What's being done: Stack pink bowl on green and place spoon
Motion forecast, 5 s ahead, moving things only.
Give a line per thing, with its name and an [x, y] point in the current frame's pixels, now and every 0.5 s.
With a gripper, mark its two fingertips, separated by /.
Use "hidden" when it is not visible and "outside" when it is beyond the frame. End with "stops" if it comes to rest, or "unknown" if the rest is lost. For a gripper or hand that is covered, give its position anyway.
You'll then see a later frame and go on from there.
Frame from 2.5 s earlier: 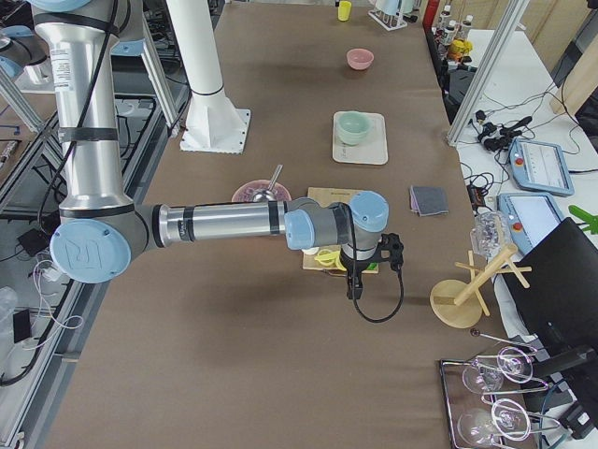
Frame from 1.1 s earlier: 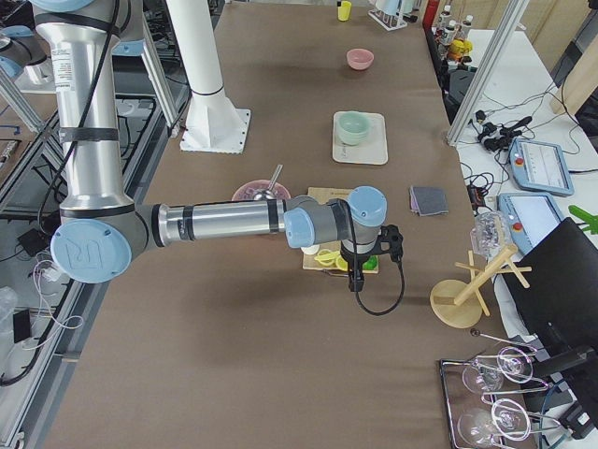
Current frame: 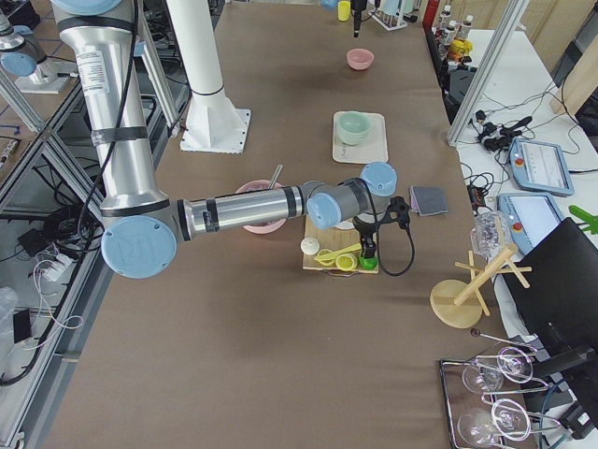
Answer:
small pink bowl: [360, 59] [360, 59] [364, 60] [370, 62] [369, 75] [364, 94] [359, 103] [355, 111] [354, 115] stops
robot's left gripper: [354, 28]/[354, 35] [353, 43]/[352, 50] [350, 50]/[350, 55] [359, 53]/[359, 54] [370, 67]/[370, 67] [358, 91]/[358, 92] [347, 108]/[347, 108] [347, 109]/[347, 109] [352, 107]/[352, 107] [354, 108]/[354, 108] [357, 100]/[359, 106]
robot's right gripper: [358, 229]/[364, 255] [363, 225]/[368, 250] [363, 223]/[369, 248] [367, 220]/[373, 245] [372, 212]/[377, 236] [365, 208]/[368, 231] stops

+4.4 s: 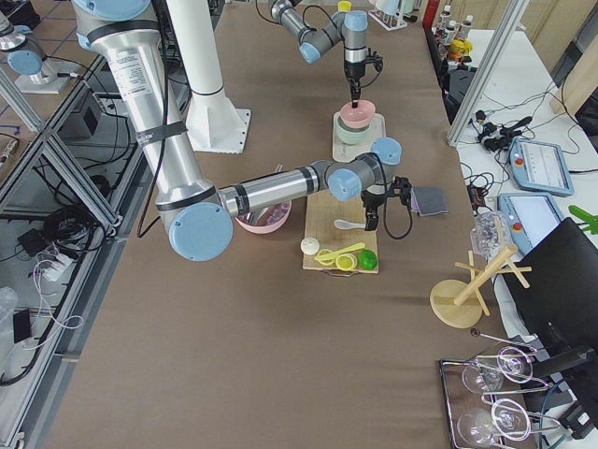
white spoon: [351, 224] [351, 224] [351, 224] [352, 224] [355, 220] [358, 216] [359, 199] [359, 158] [358, 120] [354, 126] [350, 131]
robot's left gripper: [354, 107]/[354, 107] [356, 104]/[357, 108] [359, 82]/[362, 90] [362, 72]/[365, 79] [364, 69]/[367, 76] [364, 66]/[367, 73] [358, 47]/[358, 53] [344, 34]/[342, 40] stops
robot's right gripper: [366, 208]/[368, 230] [364, 208]/[366, 230] [362, 210]/[363, 232] [356, 219]/[358, 236] [355, 224]/[356, 236] [357, 227]/[357, 228] [371, 195]/[371, 196] [371, 145]/[370, 147] [366, 119]/[365, 121] [364, 113]/[360, 120] [365, 119]/[359, 137]

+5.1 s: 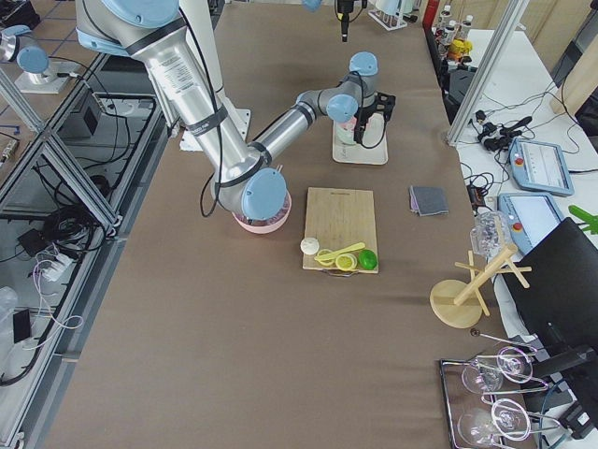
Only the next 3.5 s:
robot's left gripper: [344, 33]/[343, 40] [346, 19]/[344, 27] [339, 9]/[339, 15] [335, 2]/[334, 9] outside/[333, 7] stops
robot's right gripper: [365, 125]/[360, 144] [370, 186]/[372, 208] [373, 257]/[380, 284] [370, 269]/[376, 299] [367, 274]/[375, 304] [362, 276]/[371, 306] [360, 273]/[368, 303] [354, 259]/[362, 288]

